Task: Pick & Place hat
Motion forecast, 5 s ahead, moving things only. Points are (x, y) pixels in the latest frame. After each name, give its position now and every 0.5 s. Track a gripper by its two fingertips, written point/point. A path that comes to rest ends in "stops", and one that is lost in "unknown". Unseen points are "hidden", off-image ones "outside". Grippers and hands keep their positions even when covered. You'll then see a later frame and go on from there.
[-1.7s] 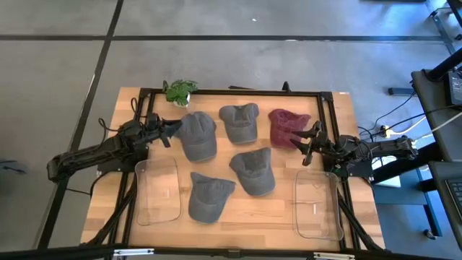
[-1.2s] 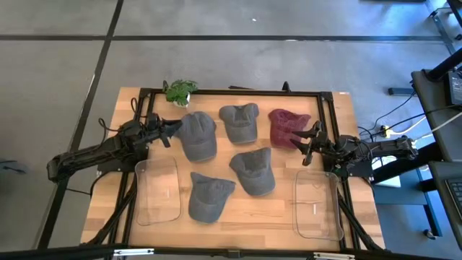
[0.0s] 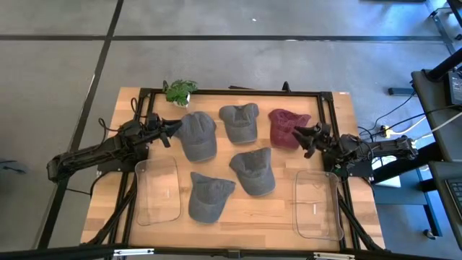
maroon cap: (288, 128) (288, 128) (288, 128) (288, 128) (288, 127) (289, 127) (288, 122) (288, 113) (287, 103) (290, 131) (302, 171)
robot's right gripper: (292, 131)/(295, 126) (307, 110)/(314, 102) (297, 100)/(309, 96) (288, 112)/(298, 108) (287, 116)/(297, 113) (287, 121)/(295, 118) (291, 118)/(292, 117) (287, 109)/(289, 108) (292, 94)/(294, 93) (298, 120)/(300, 119) (312, 164)/(313, 162)

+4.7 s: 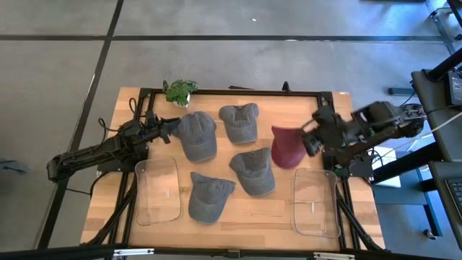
maroon cap: (292, 146) (308, 188) (315, 194) (315, 185) stops
robot's left gripper: (180, 119)/(181, 121) (180, 119)/(181, 120) (180, 119)/(181, 120) (180, 119)/(181, 120) (180, 119)/(181, 120) (180, 118)/(181, 120) (181, 118)/(181, 121) (193, 113)/(196, 115) (190, 111)/(193, 113) (183, 112)/(190, 117) (184, 121)/(191, 124)
robot's right gripper: (302, 137)/(304, 136) (317, 176)/(318, 175) (322, 184)/(324, 183) (322, 177)/(323, 176) (320, 177)/(324, 175) (315, 175)/(324, 170) (302, 143)/(309, 135) (295, 133)/(304, 125) (294, 127)/(304, 121) (290, 127)/(299, 120) (290, 129)/(299, 122)

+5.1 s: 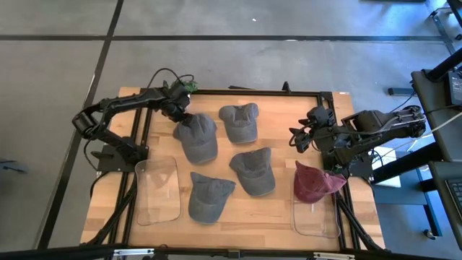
gray cap: (197, 138) (197, 136) (193, 131) (188, 145) (174, 163) (166, 171) (161, 172) (158, 173) stops
robot's left gripper: (186, 122)/(192, 125) (191, 123)/(191, 123) (188, 118)/(188, 118) (181, 135)/(181, 135) (168, 155)/(168, 155) (157, 166)/(157, 166) (157, 164)/(157, 164) (155, 162)/(156, 163) (154, 160)/(158, 164) (154, 153)/(158, 159) (169, 146)/(172, 152)
robot's right gripper: (290, 129)/(299, 122) (290, 129)/(299, 122) (290, 130)/(298, 121) (290, 130)/(298, 121) (286, 135)/(294, 126) (284, 135)/(292, 126) (281, 132)/(289, 123) (280, 130)/(288, 121) stops

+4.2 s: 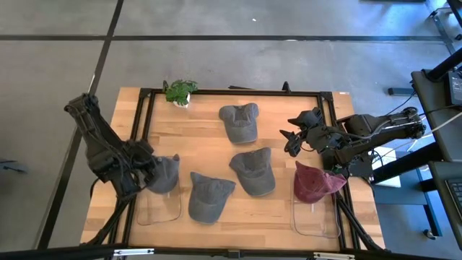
gray cap: (209, 197) (209, 197) (209, 197) (209, 197) (209, 197) (209, 197) (212, 193) (223, 175) (236, 148) (239, 139) (240, 129)
robot's left gripper: (155, 157)/(159, 162) (155, 149)/(159, 155) (186, 150)/(188, 157) (216, 162)/(215, 169) (218, 171)/(219, 180) (214, 181)/(214, 190) (214, 184)/(214, 187) (222, 167)/(222, 167) (229, 140)/(229, 140) (231, 135)/(231, 135) (229, 123)/(229, 124)
robot's right gripper: (280, 131)/(288, 121) (280, 131)/(288, 121) (277, 127)/(285, 118) (275, 131)/(283, 121) (271, 137)/(278, 127) (271, 139)/(278, 128) (271, 150)/(275, 139) (268, 152)/(271, 141) (259, 156)/(261, 145) (255, 151)/(257, 143) (253, 144)/(254, 141)

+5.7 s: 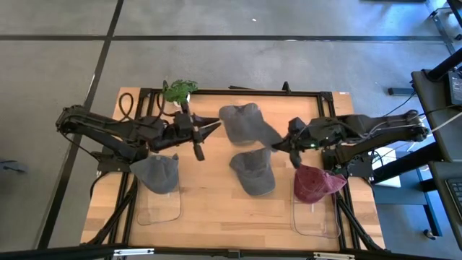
gray cap: (256, 131) (257, 141) (258, 150) (260, 152) (260, 155) (253, 154) (250, 153) (236, 158) (214, 167) (191, 177) (169, 192)
robot's left gripper: (220, 120)/(221, 123) (224, 139)/(225, 142) (230, 152)/(230, 155) (230, 153)/(230, 160) (227, 150)/(225, 161) (227, 150)/(225, 162) (228, 149)/(226, 159) (227, 151)/(227, 153) (225, 156)/(225, 157) (200, 178)/(199, 179) (174, 194)/(174, 195)
robot's right gripper: (272, 147)/(272, 146) (286, 159)/(286, 158) (285, 161)/(285, 160) (288, 161)/(287, 160) (288, 163)/(287, 162) (283, 158)/(282, 158) (275, 160)/(275, 159) (275, 159)/(275, 158) (280, 164)/(278, 156) (286, 149)/(287, 136) (284, 148)/(286, 136)

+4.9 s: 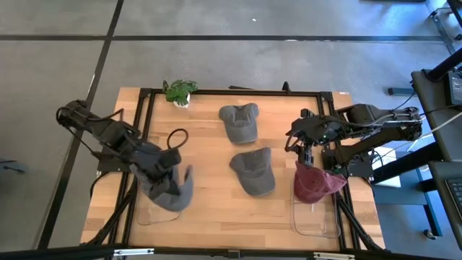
gray cap: (170, 191) (162, 197) (161, 194) (160, 193) (158, 190) (158, 184) (157, 183) (156, 183) stops
robot's left gripper: (180, 194)/(180, 194) (158, 185)/(158, 186) (148, 179)/(149, 179) (146, 180)/(147, 181) (140, 177)/(141, 177) (143, 173)/(145, 174) (151, 175)/(152, 175) (154, 174)/(156, 175) (151, 169)/(157, 172) (165, 145)/(171, 148) (202, 136)/(205, 143)
robot's right gripper: (285, 149)/(286, 136) (277, 139)/(280, 127) (274, 138)/(278, 126) (274, 138)/(278, 125) (274, 137)/(278, 125) (274, 137)/(278, 125) (274, 137)/(278, 125) (275, 138)/(278, 125) (275, 139)/(278, 126) (272, 140)/(275, 127) (257, 145)/(262, 136)

